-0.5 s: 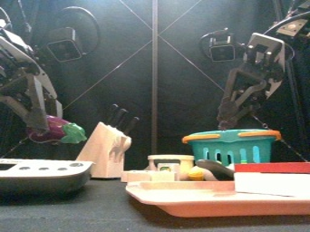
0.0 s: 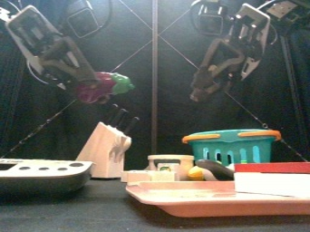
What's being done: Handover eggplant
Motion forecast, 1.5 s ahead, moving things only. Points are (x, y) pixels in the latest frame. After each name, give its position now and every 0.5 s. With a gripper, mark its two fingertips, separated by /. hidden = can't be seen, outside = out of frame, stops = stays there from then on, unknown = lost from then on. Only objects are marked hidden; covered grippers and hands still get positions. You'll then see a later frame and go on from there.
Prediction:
purple toy eggplant: (103, 87) (152, 80) (163, 83) (174, 85)
left gripper: (96, 83)/(103, 100) (151, 76)/(152, 92) (162, 77)/(160, 93) (173, 79)/(168, 93)
right gripper: (192, 94)/(196, 100) (176, 68)/(177, 81) (177, 72)/(184, 82) (179, 77)/(190, 83)

